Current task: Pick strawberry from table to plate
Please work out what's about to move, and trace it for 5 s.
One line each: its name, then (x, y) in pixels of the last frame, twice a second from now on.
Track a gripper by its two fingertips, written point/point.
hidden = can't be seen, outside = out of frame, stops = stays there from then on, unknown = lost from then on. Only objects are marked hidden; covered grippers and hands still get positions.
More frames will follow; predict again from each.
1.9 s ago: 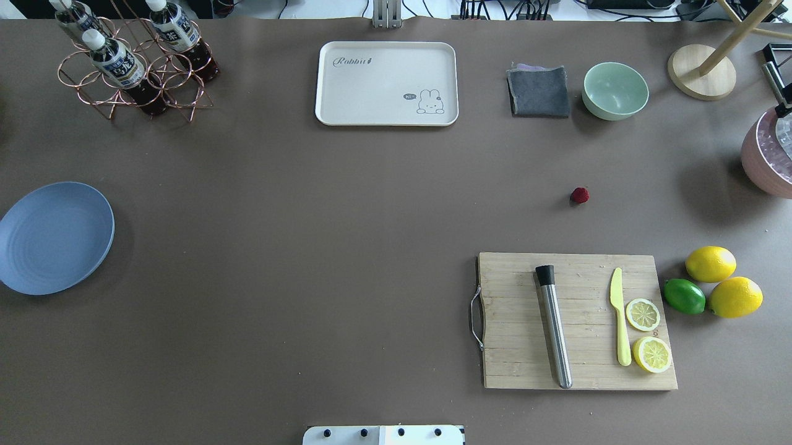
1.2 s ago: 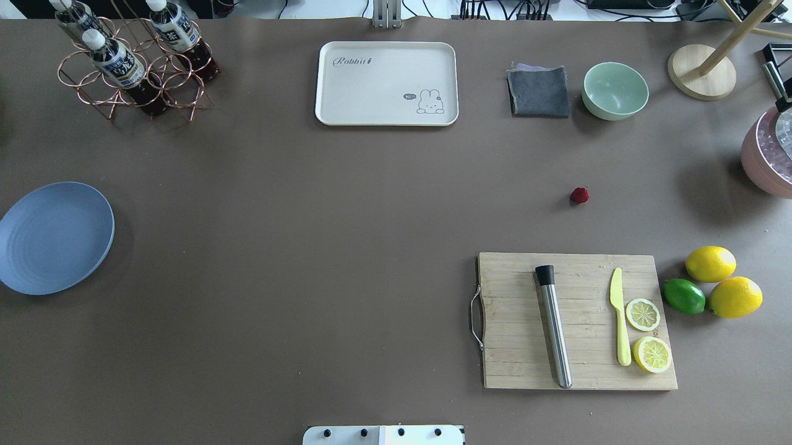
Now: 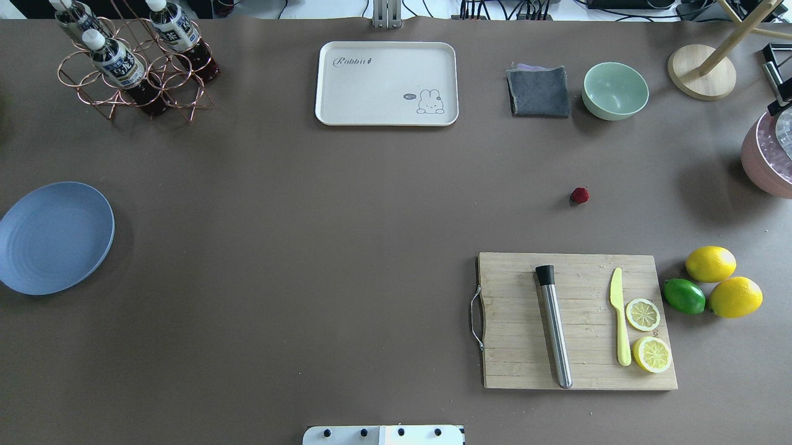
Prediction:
blue plate: (54, 237) (54, 237) (54, 237) (54, 237) (54, 237) (63, 226) (113, 197) (213, 196) (326, 206) (377, 216) (379, 218)
robot's left gripper: outside outside outside outside/(10, 211) outside/(23, 221) (12, 220)/(15, 220) (54, 197)/(56, 197) (164, 178)/(165, 178) (287, 210)/(289, 210) (320, 220)/(323, 220) (307, 216)/(332, 210)
robot's right gripper: (772, 112)/outside (766, 114)/outside (735, 130)/(775, 126) (725, 138)/(765, 135) (722, 140)/(762, 137) (721, 140)/(762, 138) (712, 142)/(752, 138) (701, 147)/(741, 143) (692, 151)/(732, 146) (671, 149)/(710, 143) (629, 145)/(669, 141)

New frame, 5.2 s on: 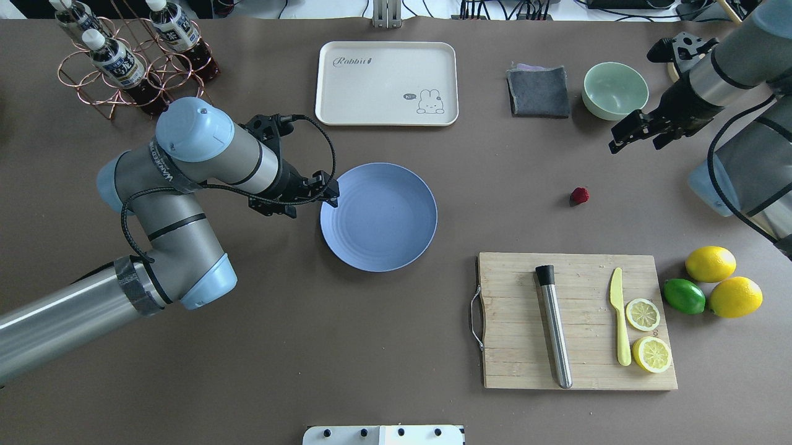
red strawberry: (579, 195) (579, 195) (579, 195) (579, 195) (578, 196) (539, 194) (479, 191) (411, 215) (385, 229) (381, 227) (378, 227)
robot's left gripper: (301, 214)/(333, 206) (287, 211)/(325, 201) (284, 209)/(322, 199) (281, 210)/(318, 200) (278, 211)/(316, 201) (274, 213)/(311, 203) (246, 197)/(282, 187) (170, 175)/(205, 170) (144, 177)/(179, 174) stops
robot's right gripper: (612, 150)/(652, 146) (580, 176)/(619, 168) (570, 187)/(607, 179) (563, 196)/(597, 188) (565, 197)/(586, 192) (557, 189)/(570, 186) (479, 184)/(494, 183) (399, 212)/(415, 212) (375, 226)/(391, 227) (372, 224)/(387, 225) (359, 219)/(394, 220)

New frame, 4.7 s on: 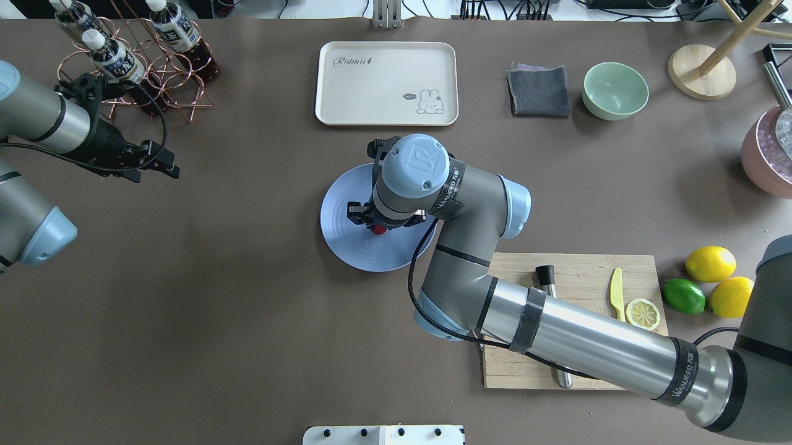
robot's left gripper: (141, 179)/(177, 175) (139, 177)/(175, 173) (72, 163)/(110, 161) outside outside outside outside outside outside stops
robot's right gripper: (369, 224)/(388, 225) (355, 205)/(400, 208) (445, 149)/(491, 151) (599, 115)/(642, 110) (757, 131)/outside outside outside outside stops

